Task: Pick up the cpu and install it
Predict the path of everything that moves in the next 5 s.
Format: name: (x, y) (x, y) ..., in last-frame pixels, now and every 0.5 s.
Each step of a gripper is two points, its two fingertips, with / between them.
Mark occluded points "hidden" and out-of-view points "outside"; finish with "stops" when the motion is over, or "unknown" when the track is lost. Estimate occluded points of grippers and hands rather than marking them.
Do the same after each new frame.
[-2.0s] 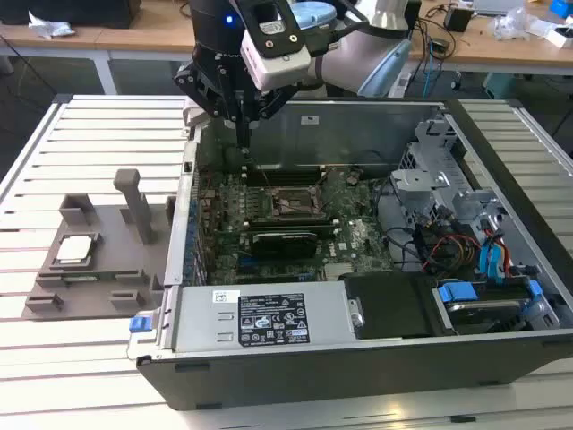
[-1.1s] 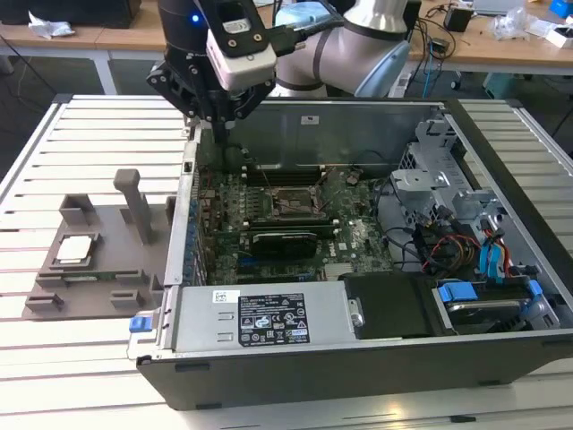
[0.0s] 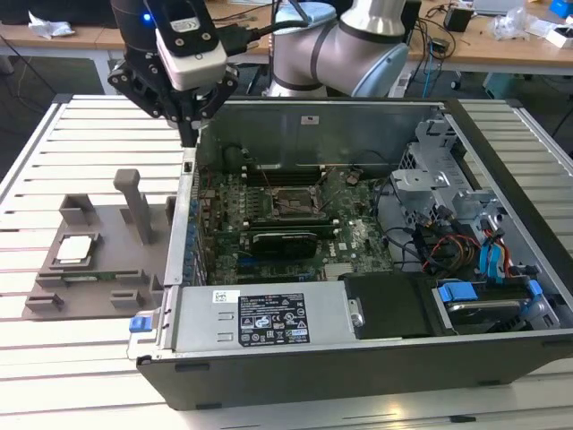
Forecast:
gripper: (193, 147)/(192, 147) (176, 147)/(176, 147) (165, 147)/(165, 147) (149, 147)/(149, 147) (135, 147)/(135, 147) (122, 147)/(121, 147) (106, 148)/(105, 148) (94, 148)/(93, 148) (81, 148)/(80, 148) (68, 148)/(67, 148) (57, 148)/(57, 148)

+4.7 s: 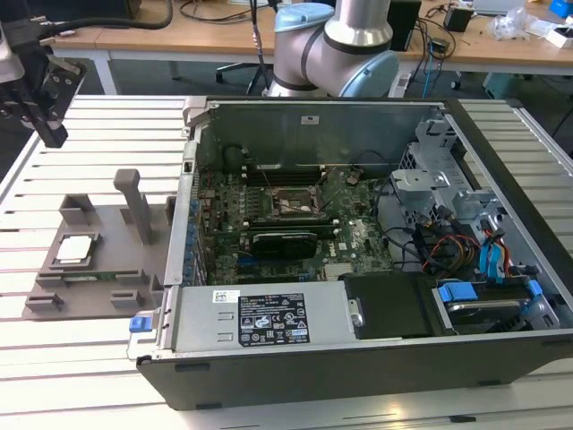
gripper: (62, 148)/(62, 148) (53, 148)/(53, 148) (42, 149)/(42, 149) (29, 149)/(28, 149) (25, 149)/(24, 149) (25, 149)/(24, 149) (24, 149)/(24, 149) (33, 149)/(16, 149) (45, 147)/(0, 146) stops

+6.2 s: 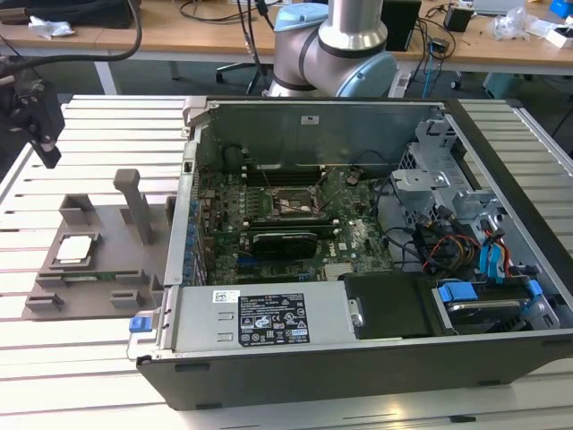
gripper: (57, 168)/(11, 167) (58, 172)/(11, 173) (63, 179)/(16, 181) (66, 185)/(20, 187) (69, 189)/(23, 191) (71, 194)/(26, 195) (73, 196)/(29, 198) (75, 200)/(31, 202) (77, 203)/(33, 205) (78, 205)/(35, 208) (80, 209)/(37, 211)

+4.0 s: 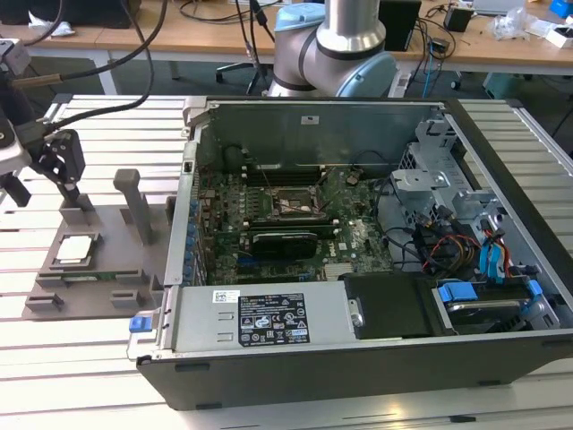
gripper: (77, 203)/(33, 205) (78, 205)/(35, 208) (80, 209)/(37, 211) (81, 211)/(39, 213) (83, 214)/(42, 216) (85, 217)/(44, 219) (88, 222)/(47, 224) (90, 226)/(49, 228) (91, 228)/(51, 231) (93, 231)/(53, 234) (94, 233)/(55, 236)

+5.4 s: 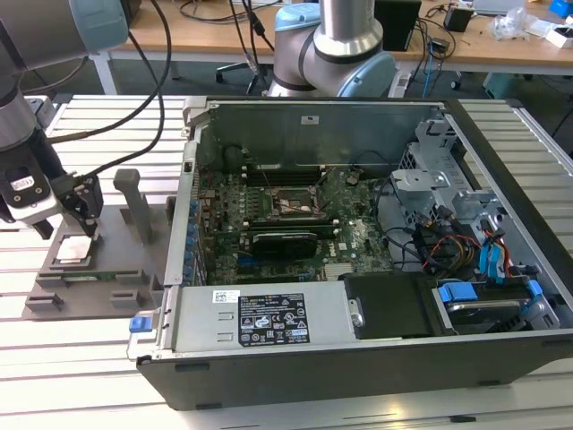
gripper: (95, 234)/(56, 237) (95, 235)/(56, 238) (96, 237)/(58, 240) (99, 241)/(60, 243) (99, 245)/(61, 247) (99, 248)/(62, 251) (100, 249)/(63, 252) (97, 250)/(65, 252) (97, 250)/(66, 253) (97, 250)/(66, 253) (91, 250)/(61, 252)

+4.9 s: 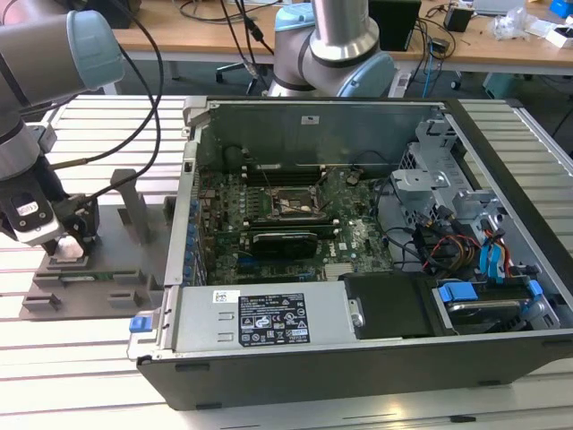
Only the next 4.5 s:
square silver CPU: (70, 248) (70, 248) (70, 248) (70, 248) (70, 248) (70, 247) (67, 244) (64, 241) (62, 238) (60, 236)
gripper: (91, 250)/(61, 252) (91, 250)/(61, 252) (91, 250)/(61, 252) (91, 250)/(61, 252) (91, 250)/(62, 252) (91, 249)/(61, 251) (89, 246)/(59, 249) (87, 244)/(57, 246) (86, 242)/(55, 244) (83, 238)/(52, 240)

